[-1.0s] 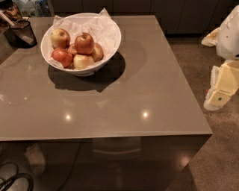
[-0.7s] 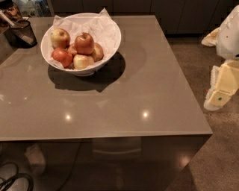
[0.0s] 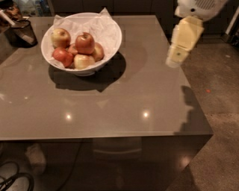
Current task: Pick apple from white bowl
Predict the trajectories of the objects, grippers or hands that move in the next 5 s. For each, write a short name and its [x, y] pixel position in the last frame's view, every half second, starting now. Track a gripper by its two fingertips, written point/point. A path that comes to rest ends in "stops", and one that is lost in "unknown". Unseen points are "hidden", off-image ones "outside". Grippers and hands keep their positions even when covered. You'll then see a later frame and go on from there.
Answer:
robot gripper: [172, 65]/[179, 13] [156, 60]/[164, 12] [141, 55]/[148, 10] [129, 52]/[137, 9] [121, 48]/[128, 7] [110, 44]/[118, 7] [103, 41]/[111, 6] [97, 43]/[103, 11] [93, 41]/[99, 13] [91, 43]/[97, 16] [88, 43]/[94, 16]

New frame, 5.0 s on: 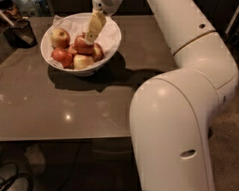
red apple: [84, 44] [84, 44] [84, 44] [84, 44] [84, 44] [84, 44] [84, 44] [84, 44] [84, 44] [84, 43] [83, 38]
robot gripper: [88, 43]/[94, 16] [85, 43]/[91, 17] [84, 44]/[90, 18] [83, 46]/[90, 20] [83, 48]/[89, 22] [82, 50]/[89, 24] [81, 51]/[88, 26] [81, 51]/[87, 29] [81, 49]/[86, 35] [81, 48]/[86, 34] [79, 43]/[84, 29]

